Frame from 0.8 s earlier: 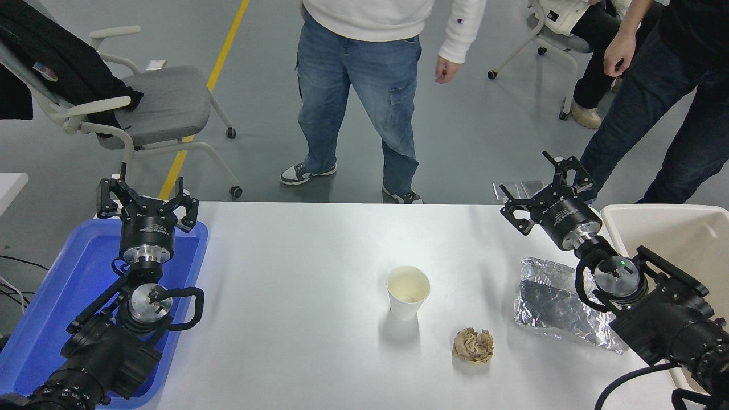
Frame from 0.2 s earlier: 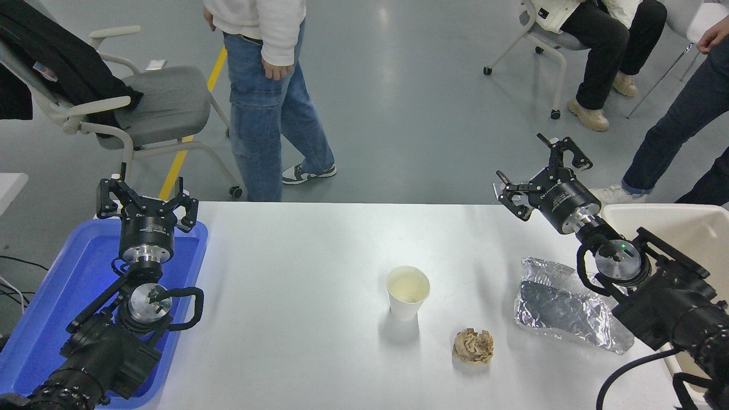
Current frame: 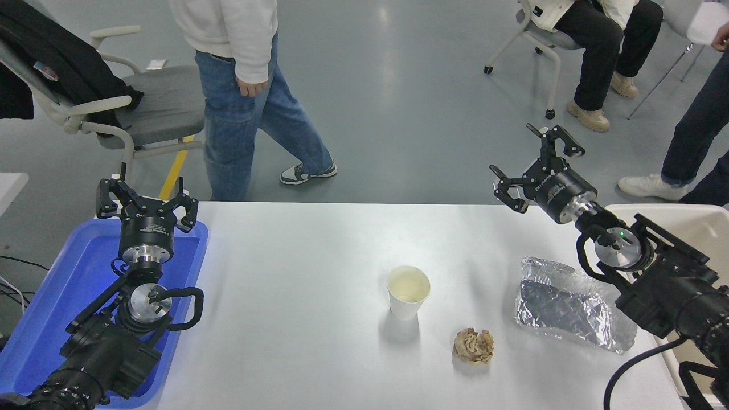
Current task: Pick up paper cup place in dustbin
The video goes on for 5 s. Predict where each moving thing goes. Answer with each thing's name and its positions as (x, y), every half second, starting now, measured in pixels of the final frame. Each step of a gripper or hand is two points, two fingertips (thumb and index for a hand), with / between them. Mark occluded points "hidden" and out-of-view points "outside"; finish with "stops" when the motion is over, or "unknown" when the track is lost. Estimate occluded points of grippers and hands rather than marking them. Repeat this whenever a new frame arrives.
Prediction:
white paper cup: (408, 293) (408, 293) (408, 293) (408, 293) (408, 293) (408, 293) (408, 293) (408, 293) (409, 294) (406, 266) (442, 210)
left hand of person in white sweatshirt: (240, 92)/(248, 97) (137, 111)/(147, 115) (55, 125)/(65, 130) outside outside outside outside outside outside outside outside
robot's right gripper: (525, 130)/(492, 167) (478, 123)/(475, 171) (488, 202)/(527, 217) (546, 241)/(604, 229) (516, 248)/(581, 236) (423, 231)/(475, 219) (400, 254)/(445, 245) (409, 282)/(451, 276) (432, 295)/(432, 295) (421, 271)/(421, 271) (458, 207)/(458, 207)

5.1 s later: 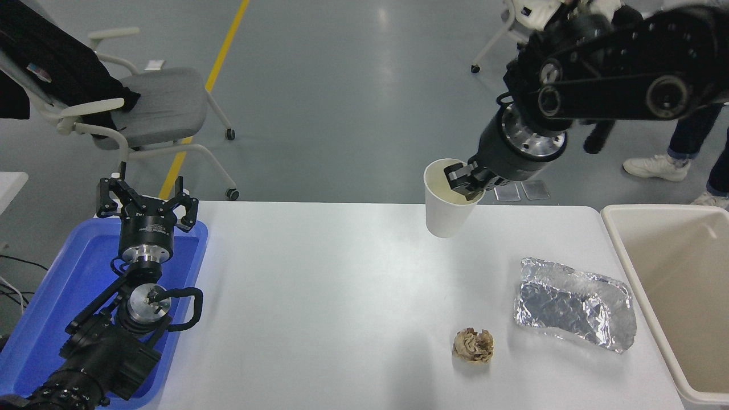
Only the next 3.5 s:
white paper cup: (451, 198) (513, 161) (677, 163) (725, 220) (716, 268) (670, 335) hidden hidden
robot's right gripper: (473, 194)/(473, 194) (541, 154)/(541, 154) (712, 160)/(712, 160) outside outside (710, 288)/outside (647, 238)/(697, 258) (549, 192)/(601, 193)

